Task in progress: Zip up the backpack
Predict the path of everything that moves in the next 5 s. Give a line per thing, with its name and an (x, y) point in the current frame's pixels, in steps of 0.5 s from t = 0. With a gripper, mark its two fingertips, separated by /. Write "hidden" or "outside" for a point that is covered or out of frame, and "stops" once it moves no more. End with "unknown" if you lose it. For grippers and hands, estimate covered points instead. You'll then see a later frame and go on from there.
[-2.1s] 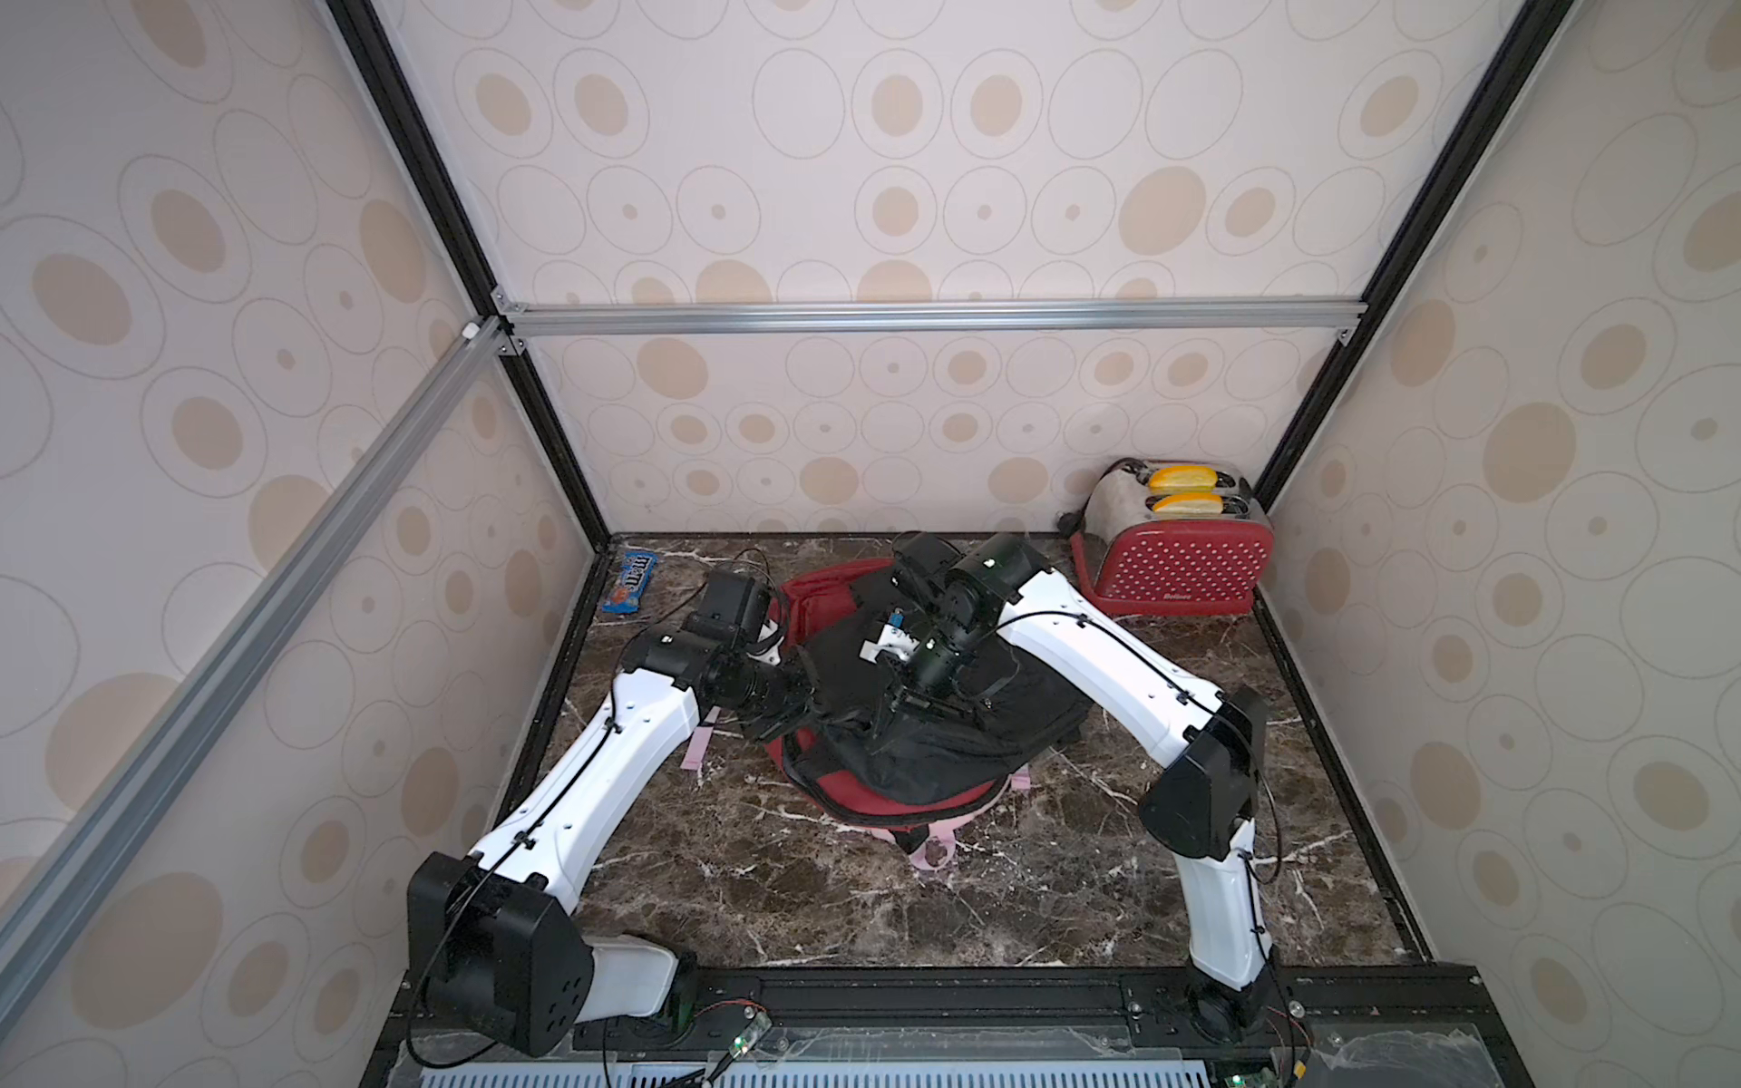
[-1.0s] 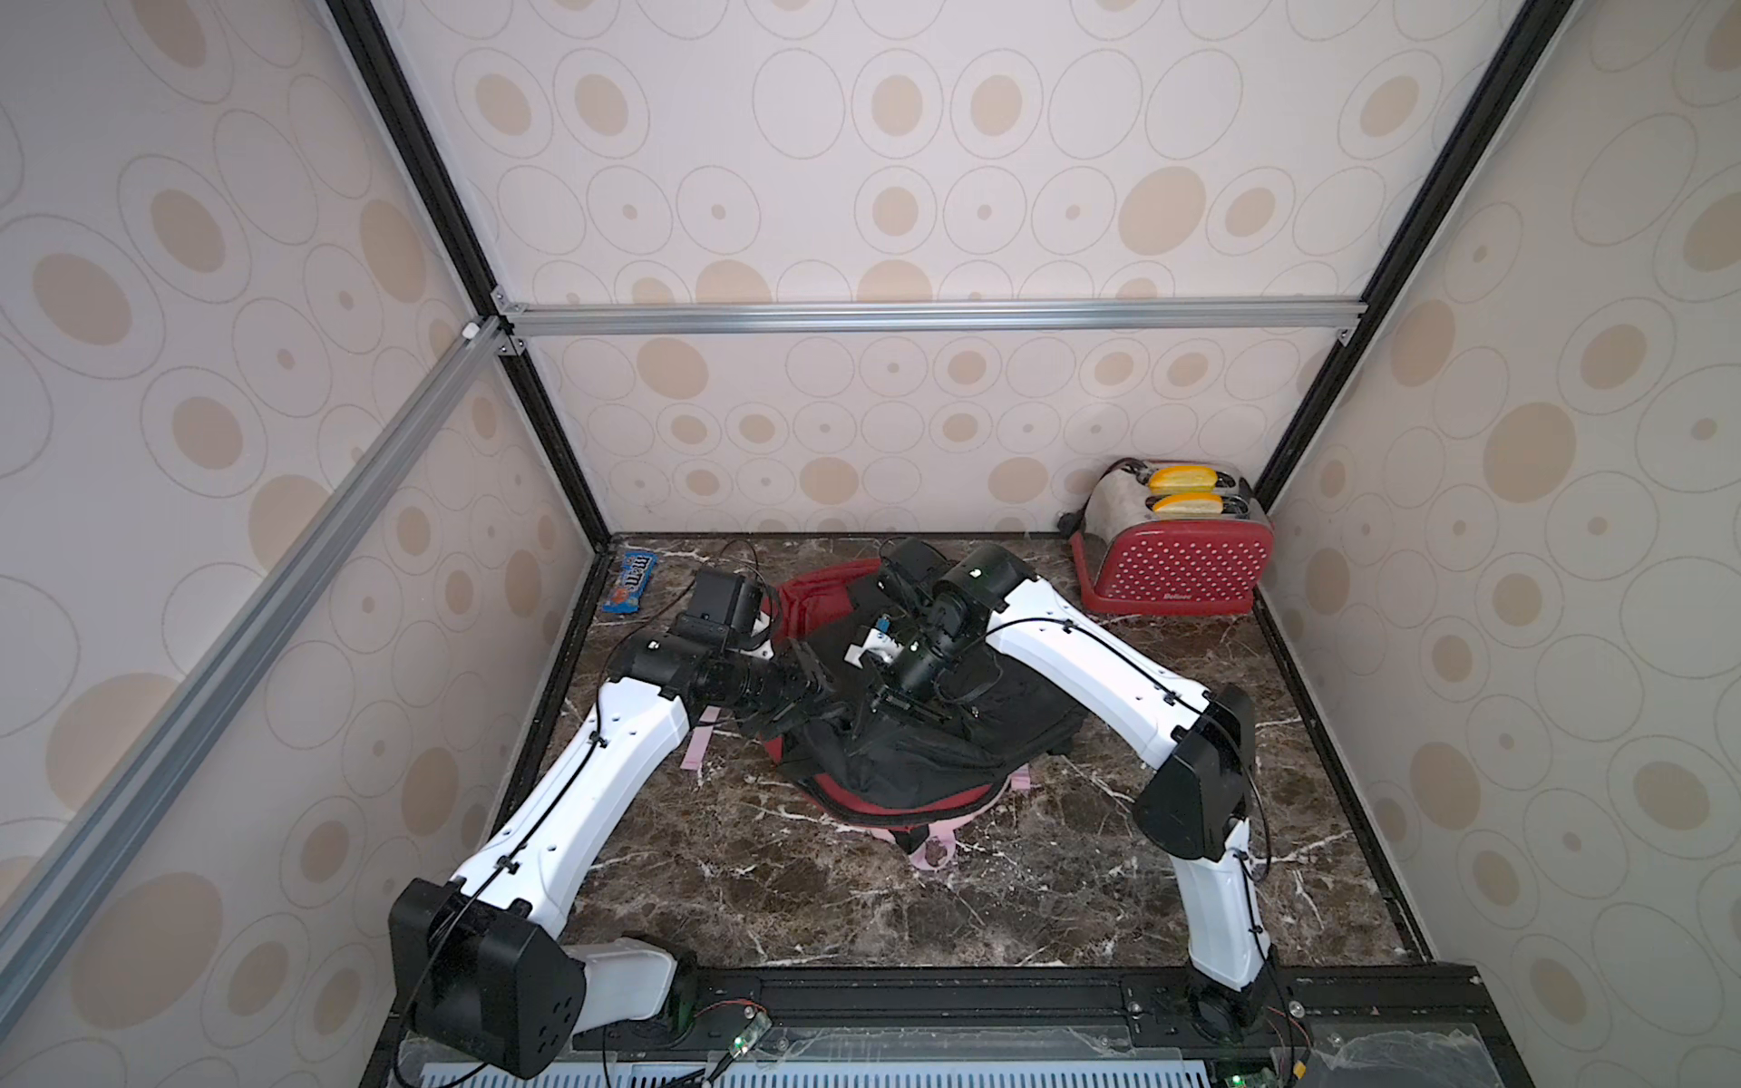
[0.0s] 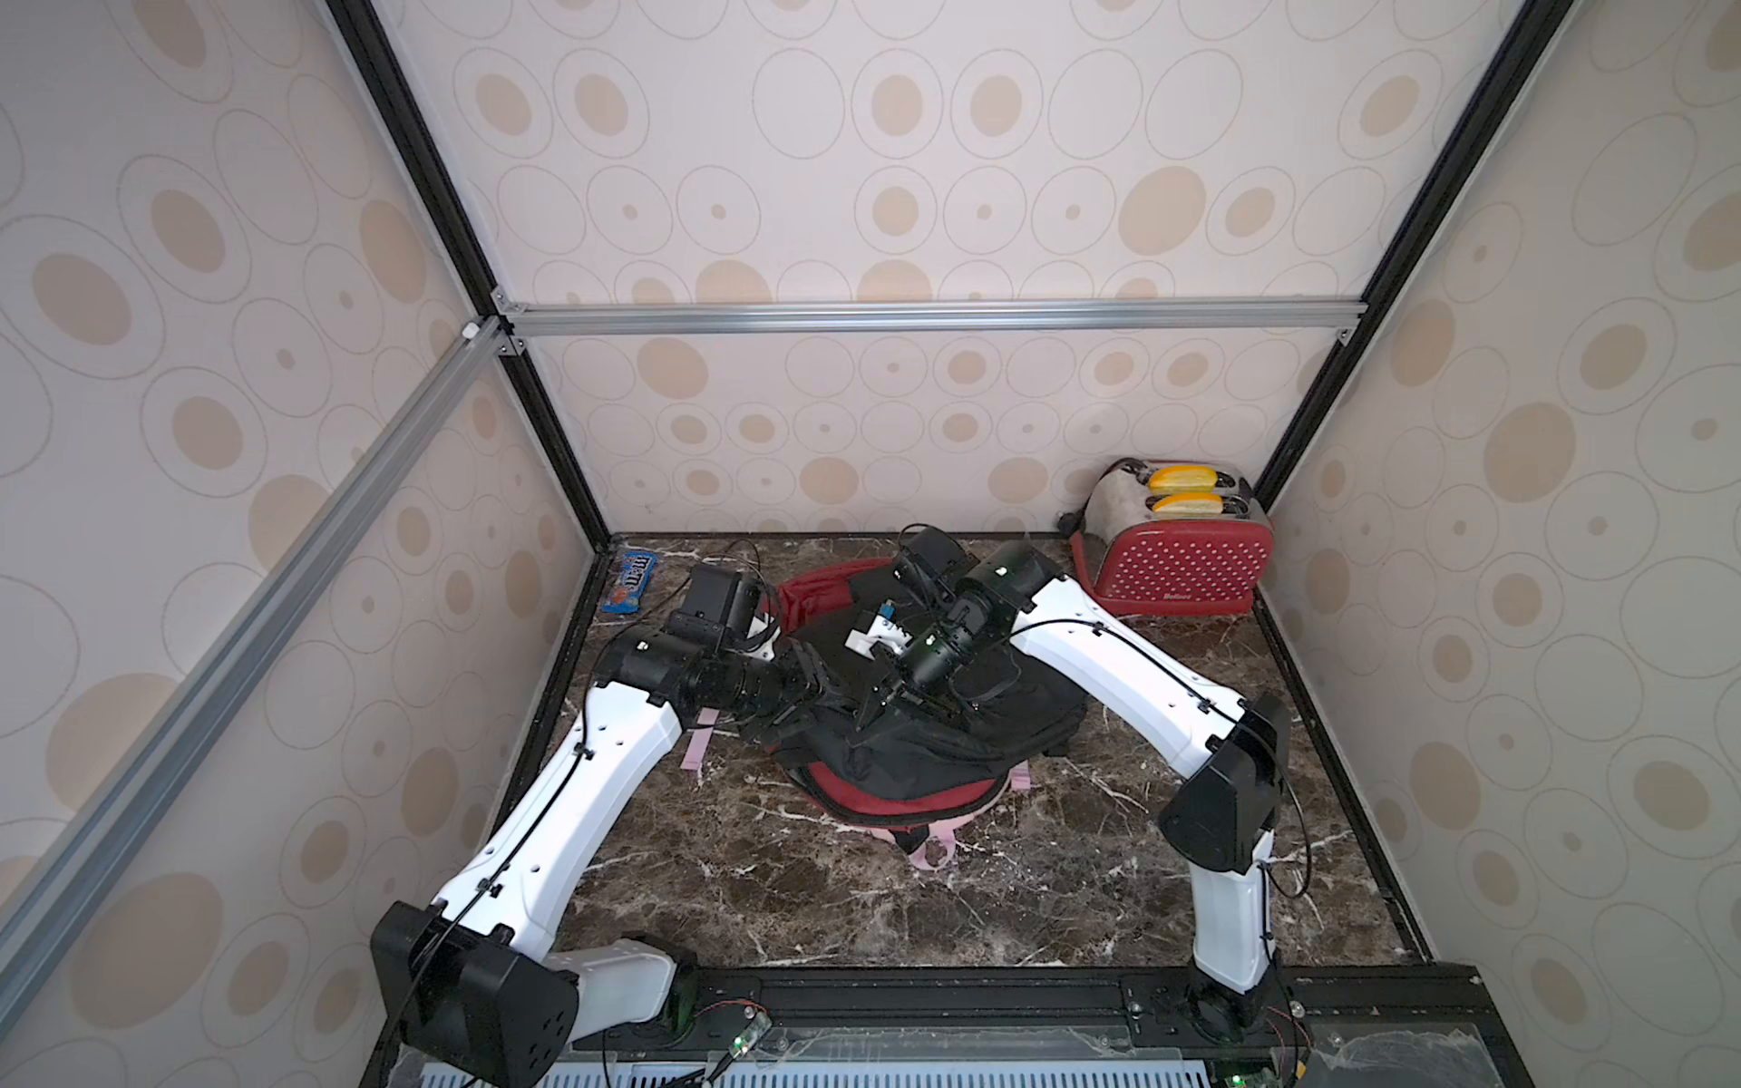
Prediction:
black backpack: (925, 683) (925, 683) (924, 681) (922, 678) (923, 682) (925, 685) (925, 685) (922, 679) (908, 665) (887, 653) (883, 649)
right gripper: (862, 718)/(870, 724) (862, 726)/(870, 732) (857, 705)/(865, 710) (852, 692)/(860, 697) (873, 715)/(888, 725) (980, 735)/(1013, 762) (1099, 714)/(1135, 756) (1085, 669)/(1105, 702) (1057, 627)/(1077, 653) (1019, 574)/(1045, 608) (984, 641)/(1013, 678)

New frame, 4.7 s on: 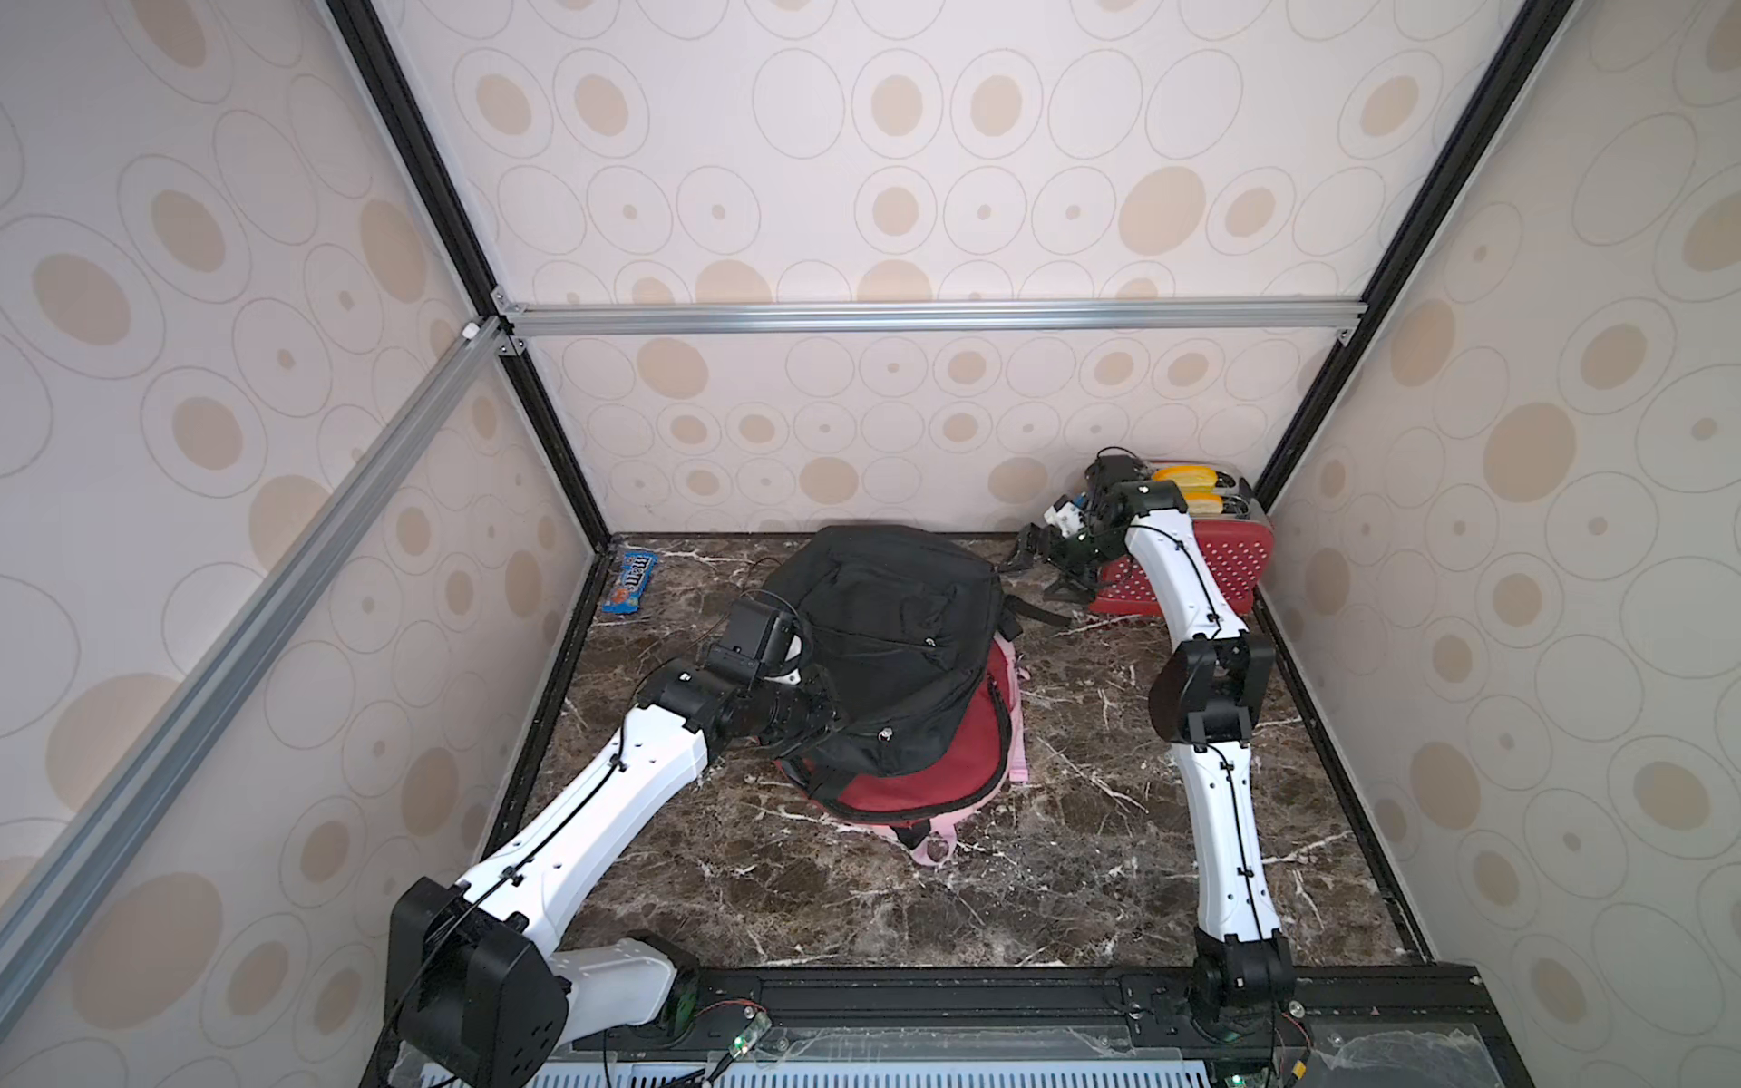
left gripper: (822, 721)/(827, 710) (824, 716)/(829, 705) (842, 691)/(847, 680) (851, 680)/(857, 669) stops
right gripper: (1004, 560)/(1039, 596) (970, 695)/(996, 733) (871, 748)/(891, 773) (863, 729)/(879, 749) (881, 708)/(893, 726) (900, 700)/(911, 716) (922, 702)/(933, 718) (906, 700)/(917, 714) (895, 699)/(906, 713) (894, 699)/(905, 713) (907, 706)/(918, 718)

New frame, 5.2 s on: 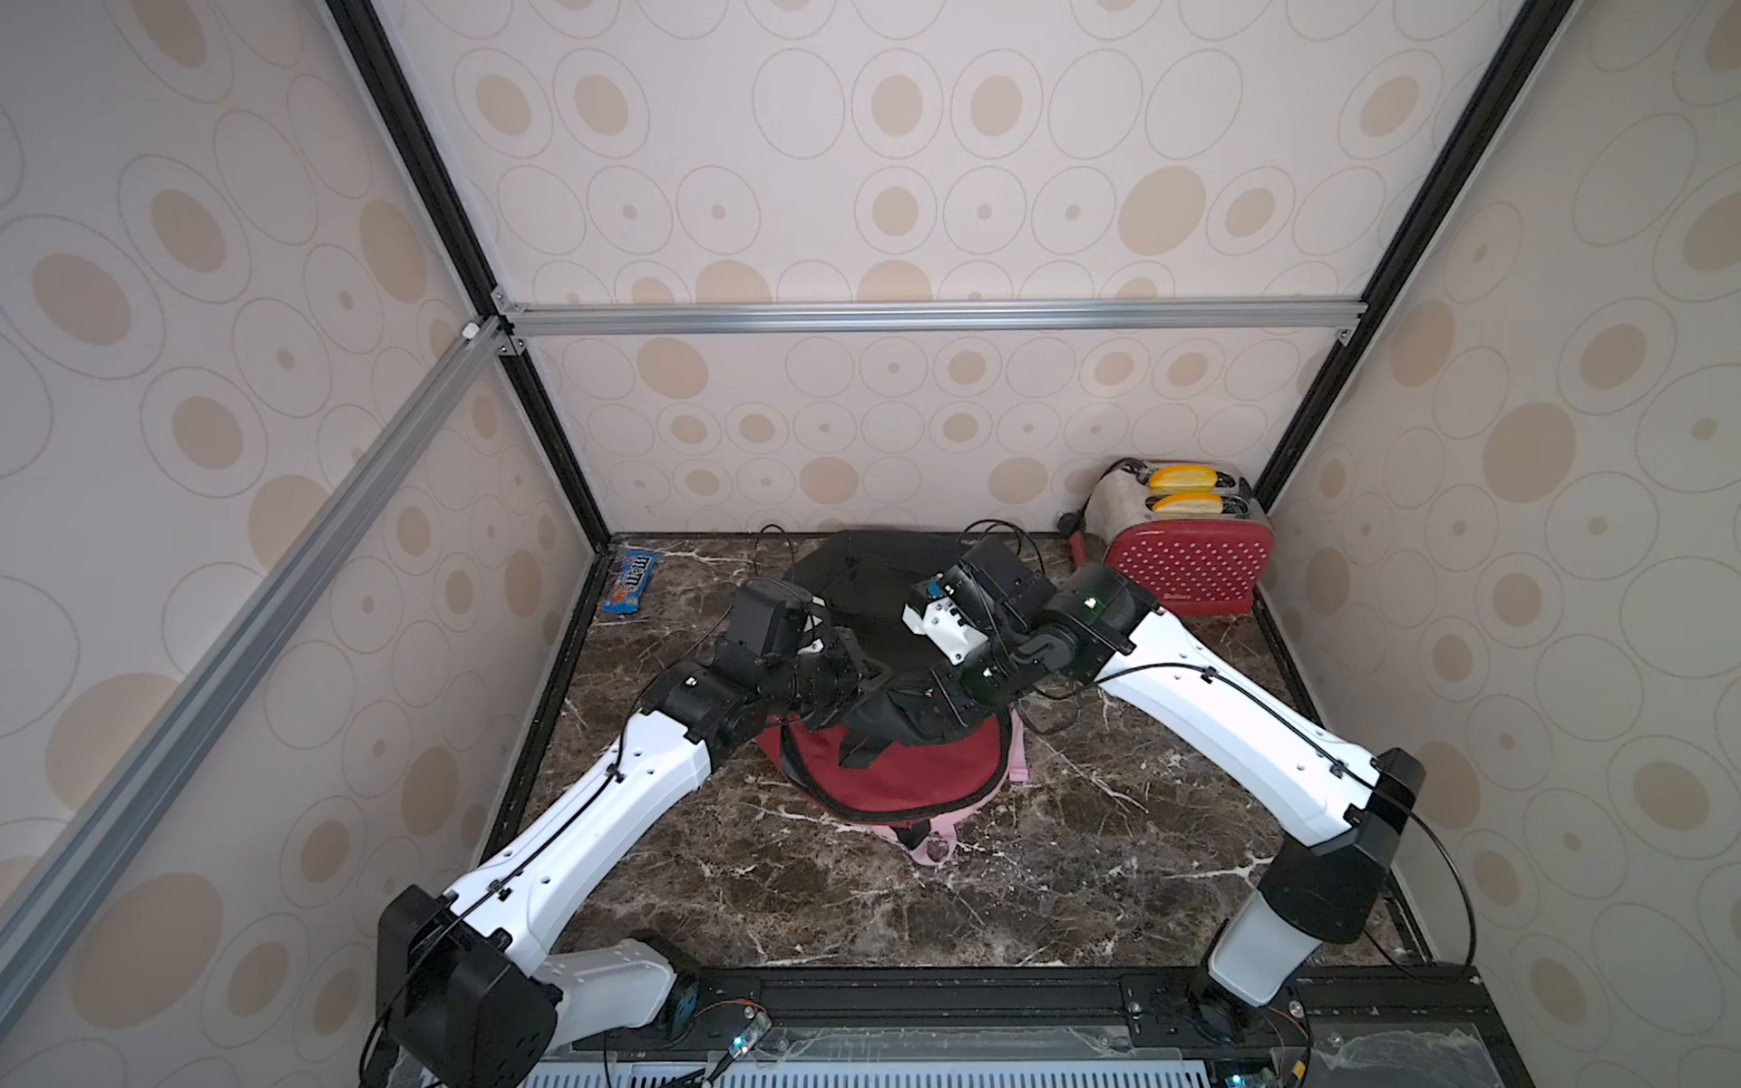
black backpack: (895, 636) (895, 639) (895, 644) (895, 651) (893, 658) (893, 661) (894, 661) (895, 661) (900, 673) (907, 692) (915, 701)
left gripper: (862, 680)/(868, 669) (864, 682)/(870, 671) (861, 690)/(867, 679) (851, 701)/(857, 690) (822, 711)/(828, 700) stops
right gripper: (914, 710)/(925, 721) (904, 700)/(915, 709) (902, 706)/(913, 714) (906, 720)/(917, 728) (919, 730)/(930, 736) (913, 730)/(924, 735) (887, 720)/(898, 726) (862, 711)/(873, 716) (867, 720)/(878, 725) (893, 741)/(903, 746) (917, 754)/(928, 759)

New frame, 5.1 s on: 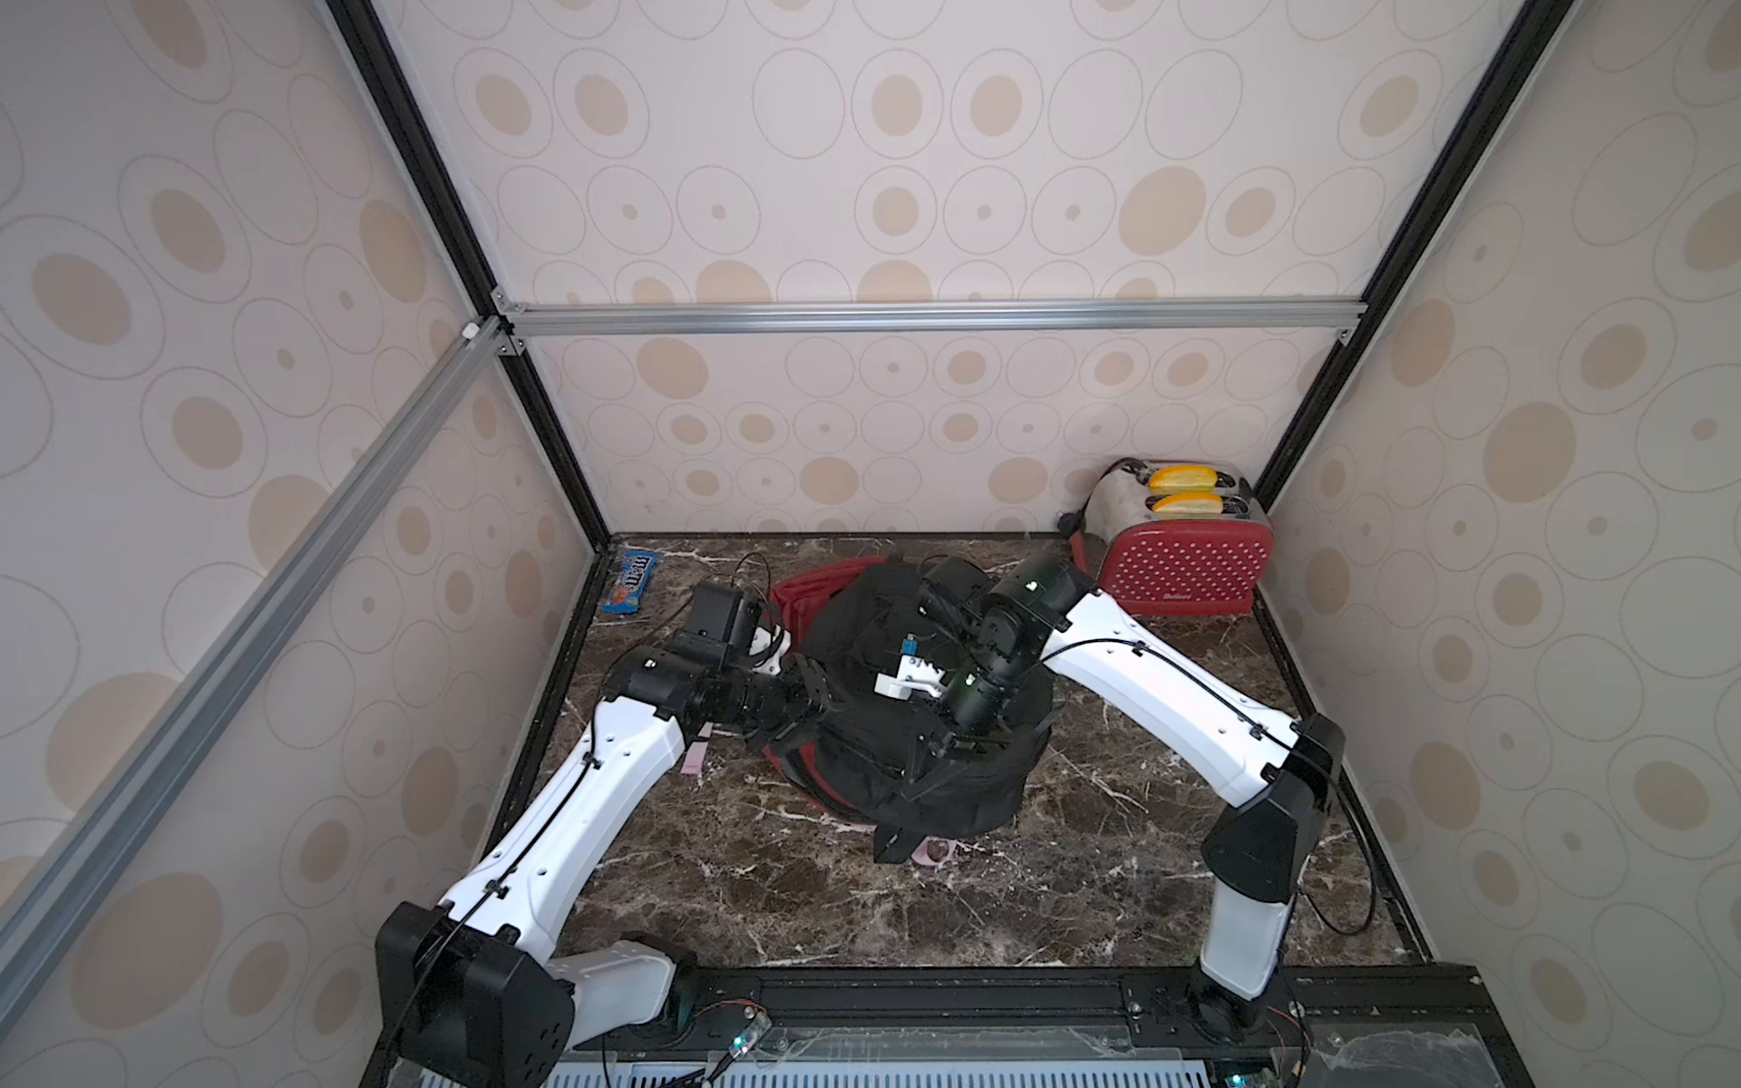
black backpack: (917, 702) (919, 702) (915, 700) (910, 695) (907, 677) (909, 668) stops
left gripper: (811, 713)/(816, 702) (808, 726)/(813, 715) (808, 722)/(813, 711) (803, 711)/(808, 699) (783, 692)/(784, 673) (795, 719)/(788, 690) (819, 712)/(808, 683) stops
right gripper: (922, 756)/(933, 762) (919, 753)/(930, 759) (882, 740)/(893, 745) (844, 713)/(855, 719) (815, 643)/(823, 651) (811, 621)/(819, 629) (806, 607)/(813, 615) (796, 592)/(801, 600) (785, 597)/(791, 606) (780, 623)/(785, 631) (776, 630)/(781, 638)

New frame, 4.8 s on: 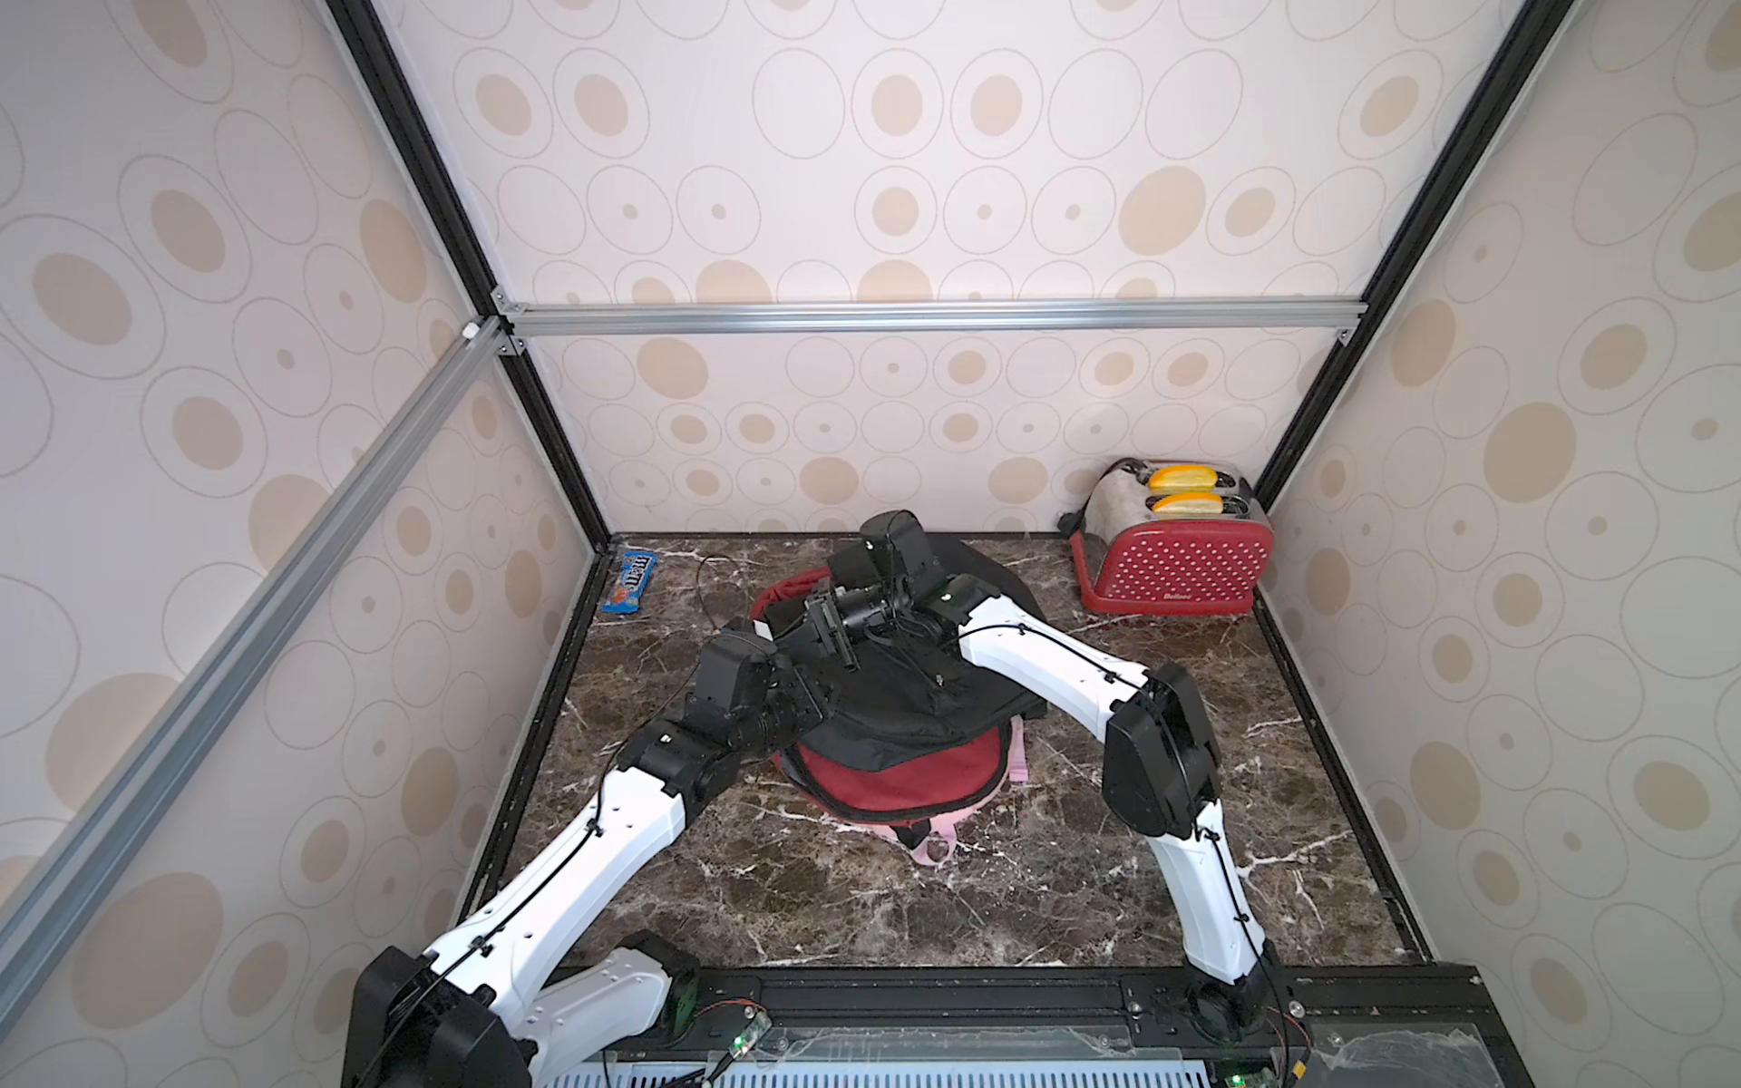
left gripper: (824, 704)/(816, 683) (816, 721)/(808, 699) (809, 731)/(800, 709) (803, 731)/(795, 709) (797, 723)/(791, 700) (792, 715)/(786, 691) (785, 682)/(782, 661) (790, 658)/(787, 641) (788, 676)/(785, 659) (782, 695)/(779, 679) (778, 701)/(776, 685)
right gripper: (778, 631)/(783, 639) (772, 628)/(778, 636) (762, 603)/(768, 611) (792, 582)/(797, 590) (819, 575)/(824, 583) (846, 568)/(852, 577) (833, 574)/(839, 583) (830, 577)/(835, 585) (823, 575)/(829, 584) (815, 579)/(823, 591) (813, 556)/(825, 591)

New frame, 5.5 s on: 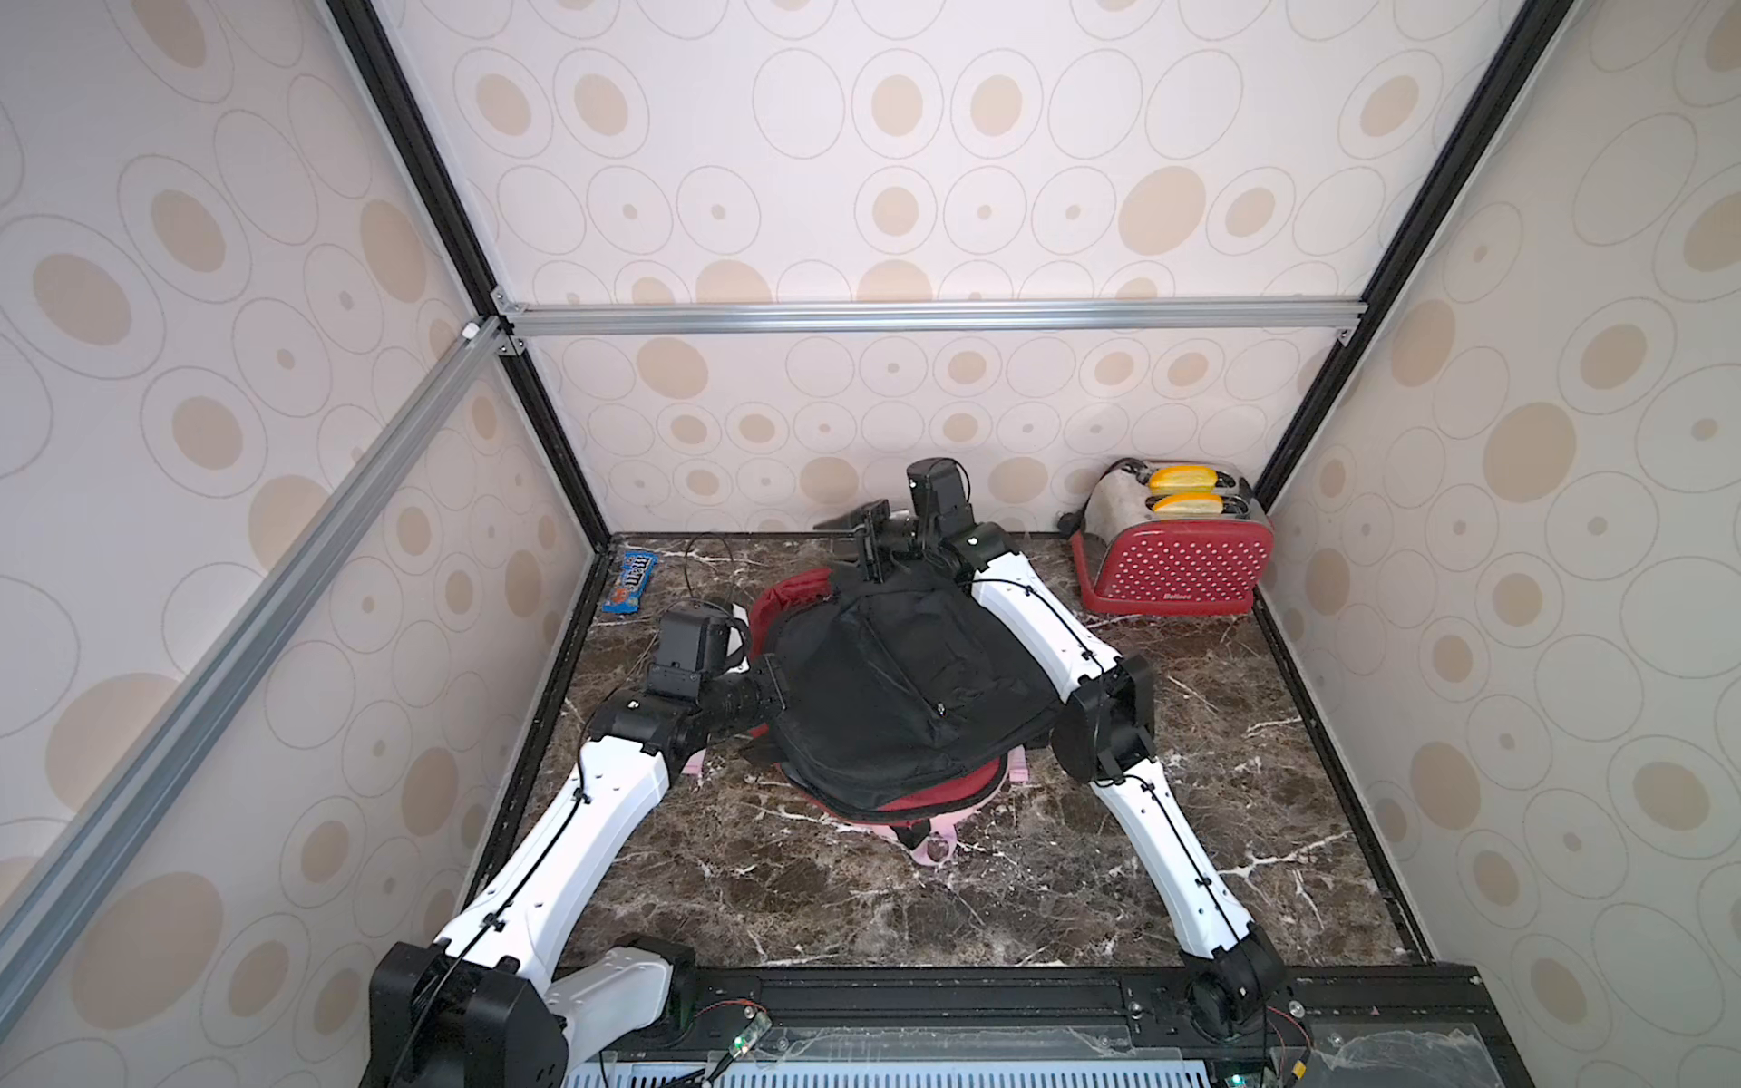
black backpack: (900, 683) (877, 685) (827, 699) (838, 699) (841, 696) (841, 696) (846, 694) (832, 688) (843, 691) (842, 672) (841, 661)
red backpack: (884, 688) (884, 688) (884, 688) (884, 688) (884, 688) (884, 688) (884, 688) (895, 685) (919, 694) (928, 699) (933, 702)
pink backpack: (906, 704) (906, 704) (906, 704) (906, 704) (906, 704) (906, 704) (906, 704) (936, 694) (985, 694) (1029, 678) (1055, 669)
left gripper: (775, 704)/(772, 688) (748, 708)/(745, 692) (707, 740)/(702, 726) (718, 745)/(713, 732) (721, 745)/(715, 732) (724, 742)/(719, 728) (729, 737)/(724, 724) (724, 715)/(718, 702) (726, 724)/(721, 710) (716, 684)/(711, 671) (710, 661)/(705, 647)
right gripper: (813, 528)/(830, 588) (954, 507)/(988, 563) (1069, 677)/(1123, 715) (1042, 647)/(1075, 675) (1020, 620)/(1050, 647) (1001, 634)/(1022, 660) (1004, 634)/(1017, 653) (990, 585)/(1001, 598) (1017, 582)/(1028, 596) (1040, 562)/(1050, 575) (1053, 549)/(1064, 563)

